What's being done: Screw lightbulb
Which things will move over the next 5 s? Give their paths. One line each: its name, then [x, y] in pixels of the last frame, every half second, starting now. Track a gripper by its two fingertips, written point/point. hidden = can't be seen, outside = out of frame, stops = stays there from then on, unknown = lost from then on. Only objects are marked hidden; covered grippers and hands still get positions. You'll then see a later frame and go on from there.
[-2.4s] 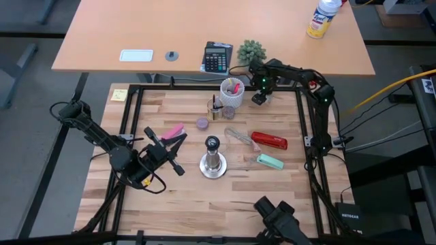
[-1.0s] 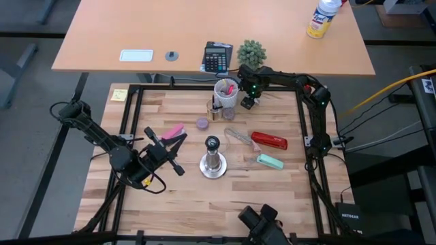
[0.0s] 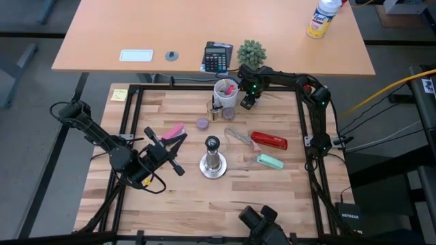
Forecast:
white light bulb: [256, 98] [256, 98] [256, 98] [257, 98] [259, 100] [258, 97] [255, 85] [250, 75] [239, 79] [228, 105] [224, 116]
robot's left gripper: [187, 135]/[187, 135] [187, 135]/[187, 135] [187, 135]/[187, 135] [187, 135]/[187, 135] [187, 135]/[187, 135] [187, 135]/[187, 135] [187, 135]/[187, 135] [187, 135]/[187, 135] [187, 135]/[187, 135] [184, 145]/[184, 145] [182, 150]/[182, 151]
robot's right gripper: [250, 104]/[253, 100] [252, 106]/[255, 102] [249, 106]/[253, 100] [252, 106]/[255, 103] [261, 112]/[264, 108] [262, 110]/[265, 106] [257, 93]/[261, 89] [253, 84]/[257, 80] [237, 88]/[238, 82] [222, 114]/[221, 104] [219, 124]/[218, 114]

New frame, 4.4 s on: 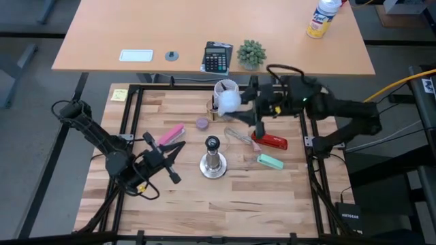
white light bulb: [229, 102] [223, 115] [221, 120] [216, 127] [216, 132] [214, 134] stops
robot's left gripper: [185, 142]/[185, 142] [182, 150]/[182, 150] [183, 151]/[183, 151] [186, 152]/[186, 152] [186, 151]/[186, 151] [187, 150]/[187, 150] [187, 150]/[187, 150] [187, 150]/[187, 150] [192, 152]/[192, 152] [197, 147]/[197, 147] [197, 147]/[197, 147]
robot's right gripper: [225, 110]/[225, 100] [217, 123]/[217, 113] [216, 127]/[215, 118] [211, 132]/[210, 123] [213, 139]/[212, 130] [211, 144]/[211, 135] stops

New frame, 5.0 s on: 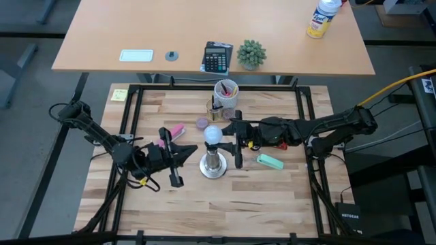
robot's left gripper: [197, 147]/[197, 147] [197, 146]/[198, 146] [201, 139]/[201, 139] [200, 131]/[200, 131] [201, 131]/[201, 131] [201, 129]/[201, 129] [204, 123]/[204, 123] [215, 128]/[215, 128] stops

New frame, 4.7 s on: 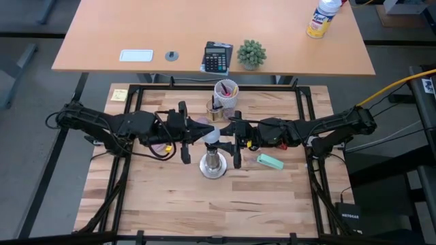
robot's right gripper: [211, 143]/[212, 134] [211, 143]/[212, 134] [211, 143]/[211, 134] [211, 144]/[212, 134] [211, 146]/[212, 132] [214, 147]/[215, 133] [219, 150]/[220, 136] [222, 148]/[222, 136] [228, 135]/[228, 130] [223, 127]/[223, 124] [218, 127]/[218, 124]

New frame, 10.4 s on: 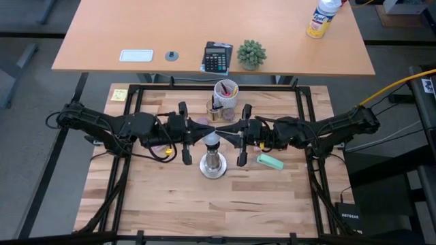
robot's left gripper: [215, 129]/[215, 129] [215, 128]/[215, 128] [209, 134]/[209, 134] [204, 147]/[204, 147] [203, 141]/[203, 141] [202, 138]/[202, 138] [202, 138]/[202, 138] [201, 135]/[201, 135] [200, 132]/[200, 132] [194, 134]/[194, 134] [199, 146]/[199, 146]

